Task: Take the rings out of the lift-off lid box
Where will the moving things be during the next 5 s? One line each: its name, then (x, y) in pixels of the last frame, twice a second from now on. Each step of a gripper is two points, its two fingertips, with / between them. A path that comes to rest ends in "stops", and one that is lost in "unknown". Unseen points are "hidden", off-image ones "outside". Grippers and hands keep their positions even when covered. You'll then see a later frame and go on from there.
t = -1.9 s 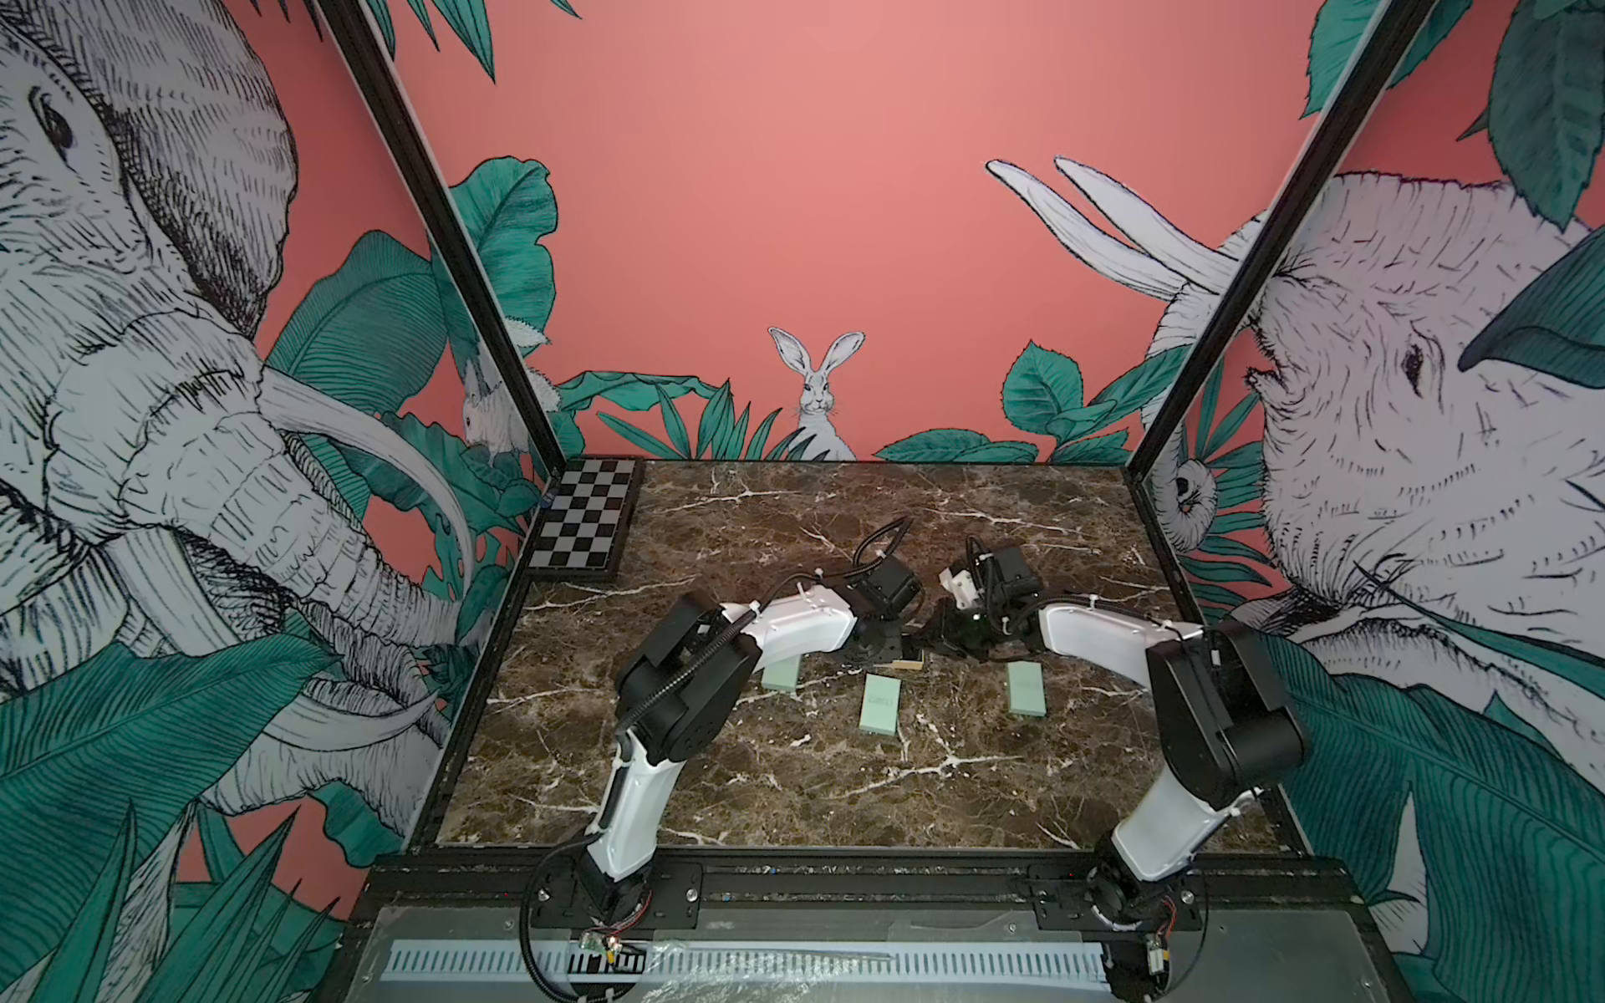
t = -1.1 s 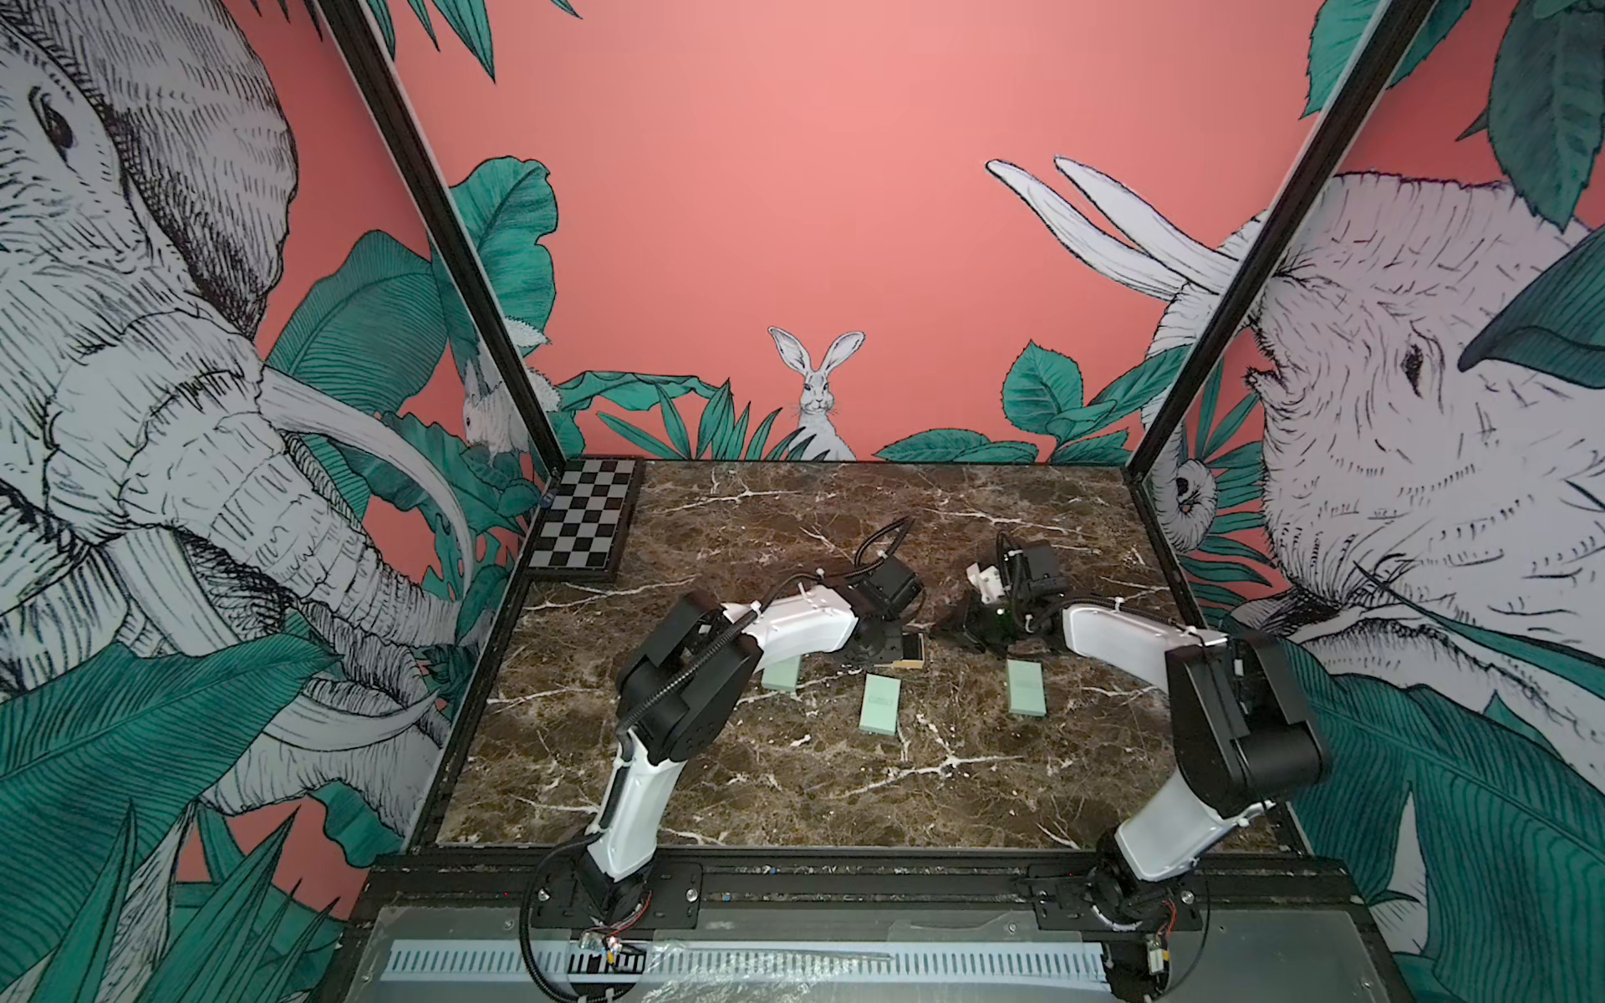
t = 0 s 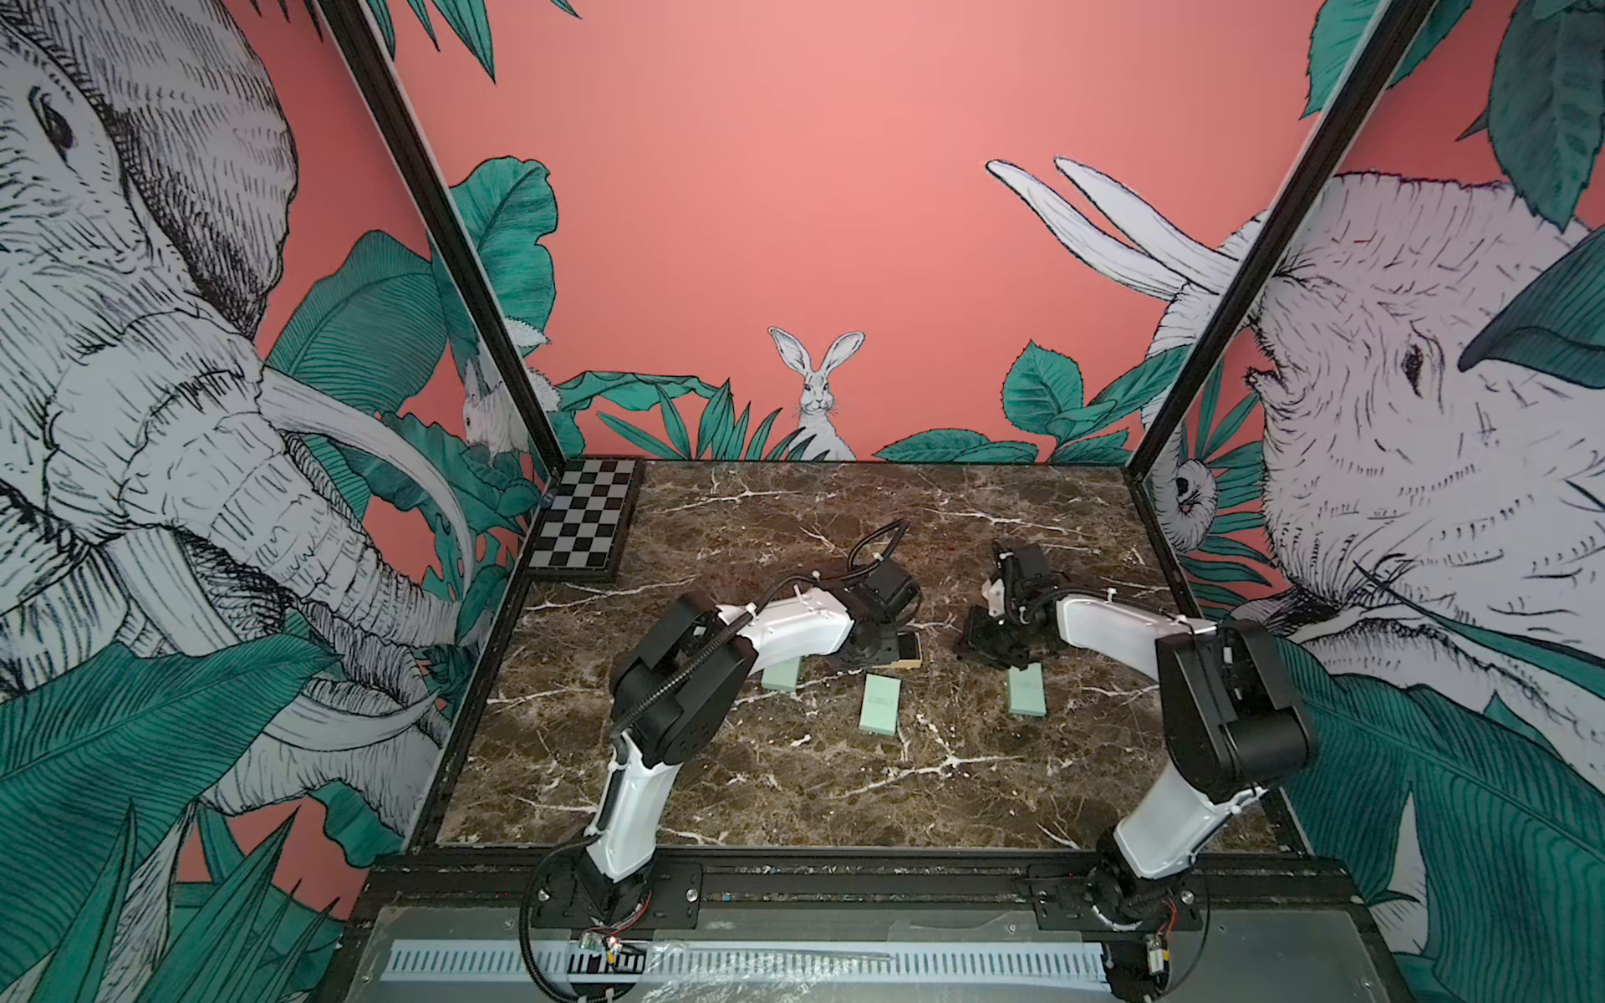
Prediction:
robot's left gripper: (859, 651)/(878, 650) (859, 651)/(877, 649) (856, 652)/(874, 650) (855, 652)/(873, 651) (853, 653)/(872, 652) (854, 653)/(872, 652) (853, 653)/(871, 651) (850, 646)/(871, 643) (828, 638)/(852, 635) (812, 644)/(837, 640) (793, 642)/(819, 638)
robot's right gripper: (953, 649)/(966, 656) (959, 646)/(968, 650) (938, 661)/(947, 664) (957, 681)/(967, 683) (986, 699)/(997, 701) (996, 704)/(1006, 706) (987, 685)/(997, 687) (923, 664)/(935, 665) (882, 656)/(897, 656) stops

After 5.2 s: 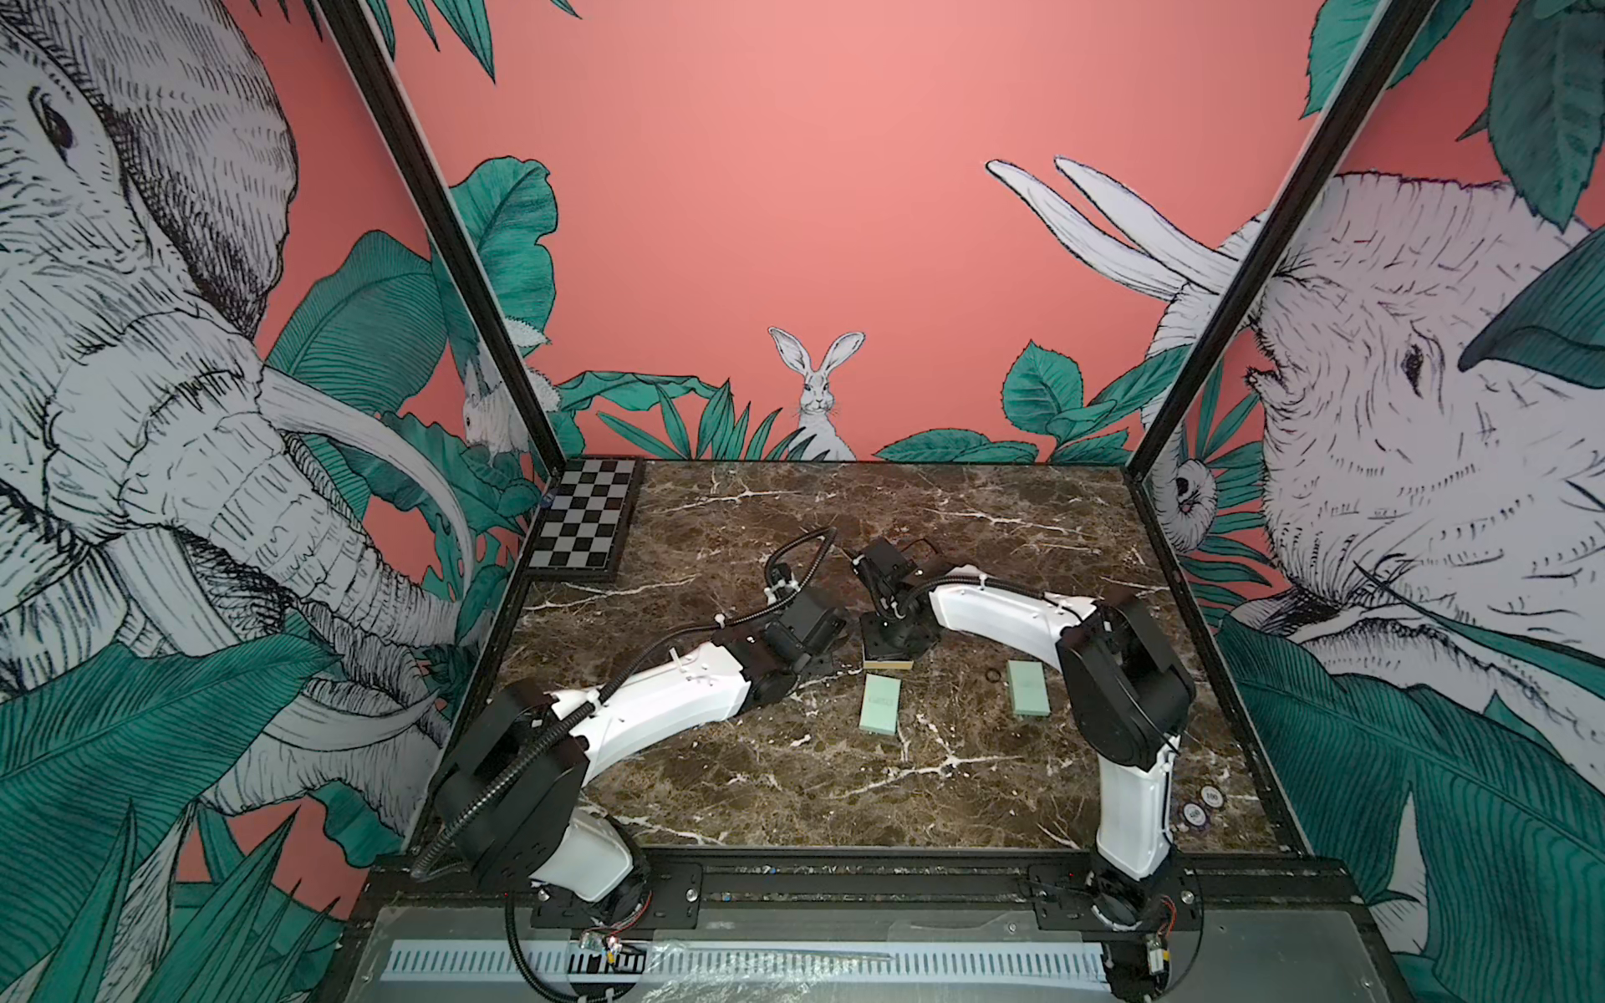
robot's left gripper: (789, 643)/(814, 638) (787, 646)/(813, 641) (806, 656)/(831, 651) (834, 654)/(858, 649) (843, 655)/(866, 651) (845, 656)/(865, 653) (844, 655)/(865, 652) (840, 654)/(865, 651) (830, 641)/(871, 639) (815, 620)/(864, 619) (815, 667)/(874, 658)
robot's right gripper: (876, 652)/(888, 651) (880, 653)/(885, 653) (883, 659)/(884, 659) (881, 655)/(881, 655) (879, 655)/(879, 655) (878, 653)/(878, 653) (882, 648)/(882, 648) (902, 635)/(903, 635) (929, 663)/(929, 663) (930, 670)/(938, 673) (949, 644)/(1005, 655)

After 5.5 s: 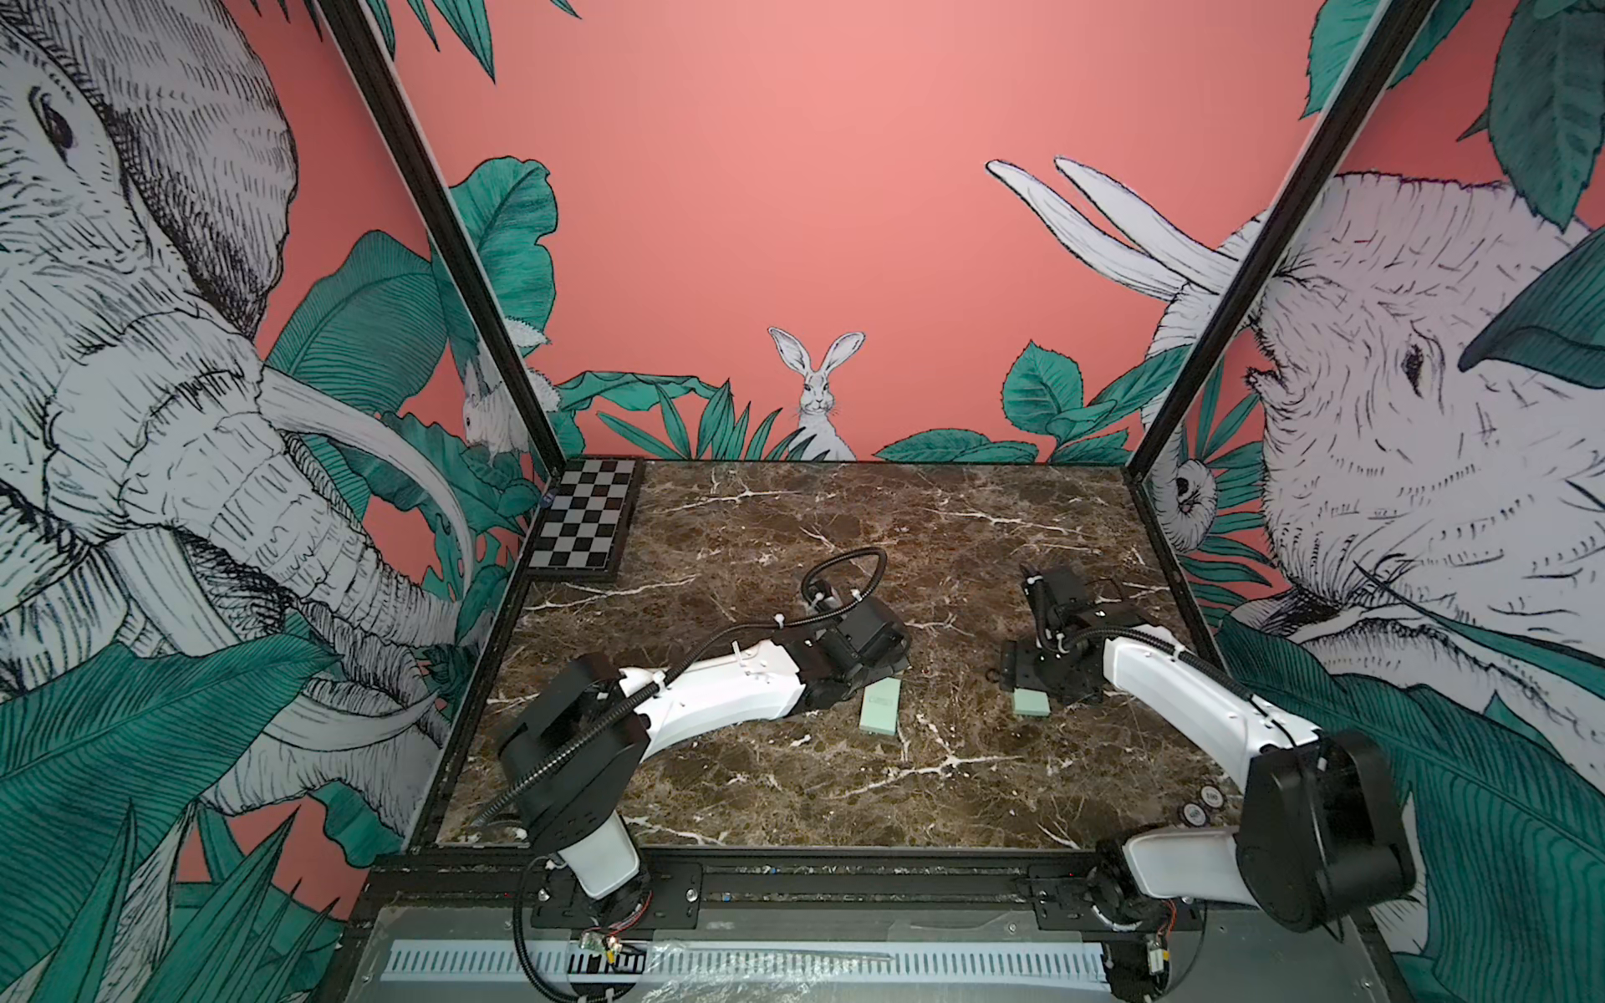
mint green box lid: (1028, 690) (1028, 690) (1028, 690) (1026, 690) (1022, 689) (1019, 685) (1016, 681) (1012, 678) (1008, 672) (989, 662) (961, 649)
tan box base with black lining: hidden hidden hidden hidden (885, 654) (888, 654) (888, 654) (893, 651) (900, 646) (907, 642) (913, 638)
robot's left gripper: (835, 669)/(890, 643) (838, 678)/(888, 645) (849, 673)/(897, 639) (859, 665)/(907, 631) (861, 657)/(908, 623) (856, 646)/(902, 613) (856, 656)/(901, 622) (862, 656)/(907, 621) (870, 638)/(916, 607) (887, 609)/(934, 580) (796, 571)/(856, 552)
robot's right gripper: (1007, 677)/(1063, 690) (1010, 683)/(1054, 694) (1006, 688)/(1046, 699) (1005, 691)/(1041, 700) (1004, 689)/(1034, 697) (999, 689)/(1026, 697) (998, 681)/(1025, 689) (994, 679)/(1020, 688) (990, 676)/(1016, 685) (983, 675)/(1008, 683) (959, 663)/(986, 667)

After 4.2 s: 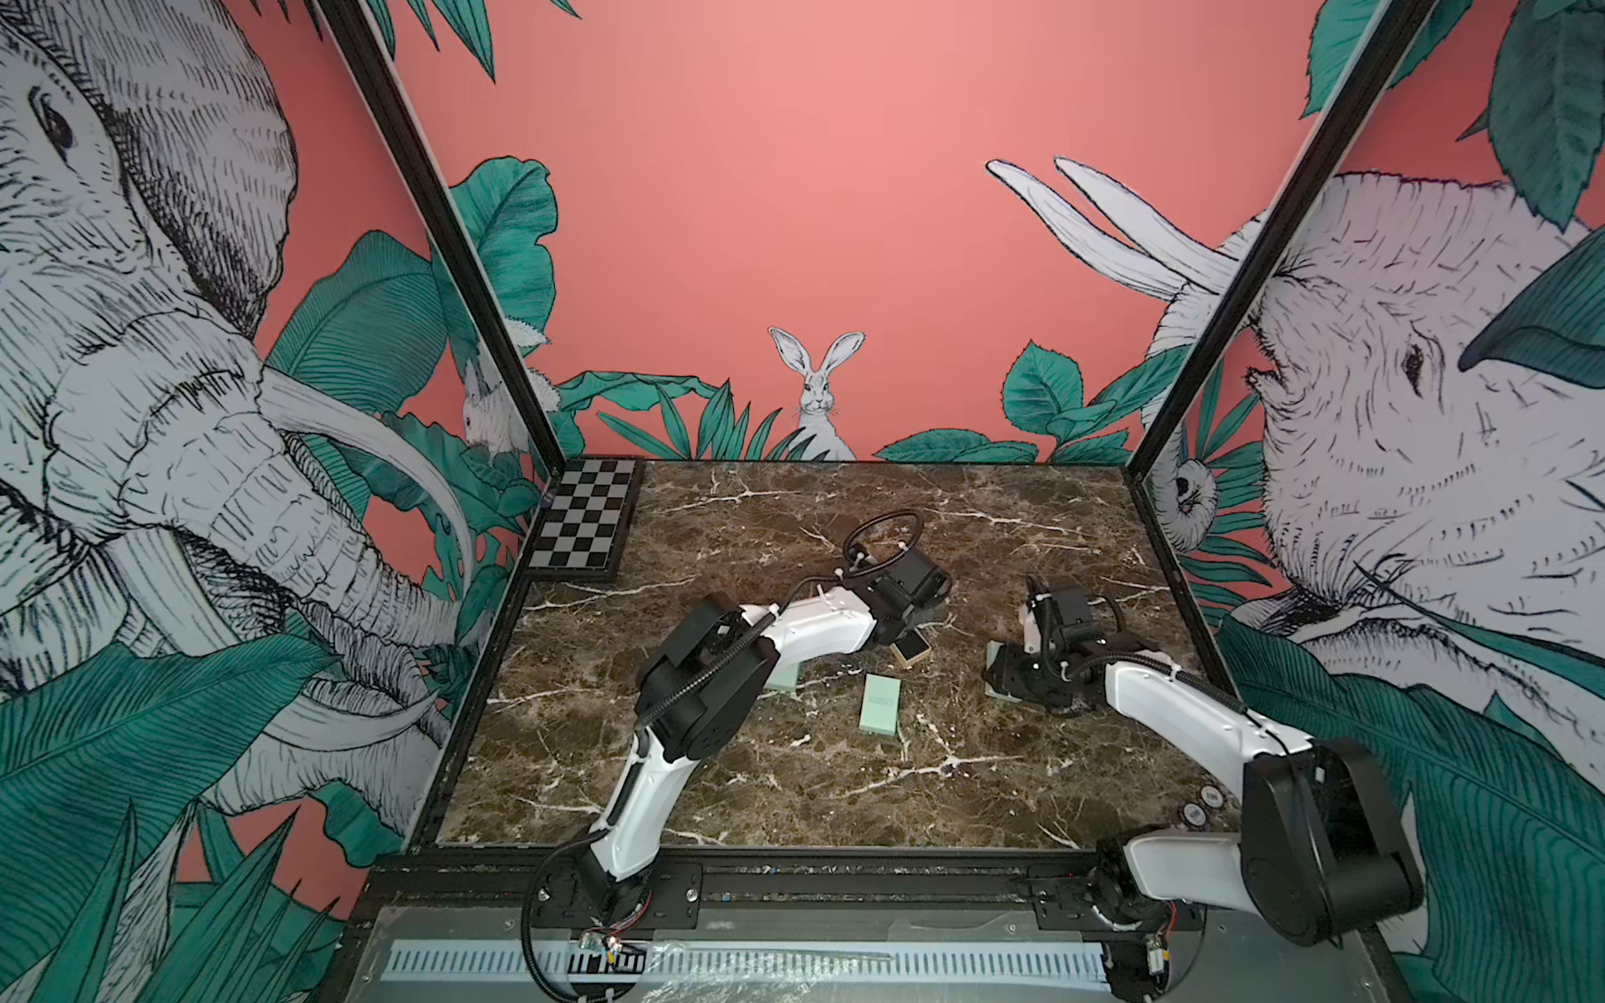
mint green box lid: (1006, 670) (977, 657) (949, 644) (930, 637) (923, 637) stops
robot's left gripper: (878, 624)/(925, 593) (858, 607)/(908, 582) (763, 560)/(829, 553) (679, 576)/(750, 591) (661, 570)/(734, 586) stops
robot's right gripper: (988, 677)/(1014, 685) (976, 672)/(1002, 678) (940, 651)/(966, 652) (912, 649)/(938, 646) (908, 647)/(934, 643) stops

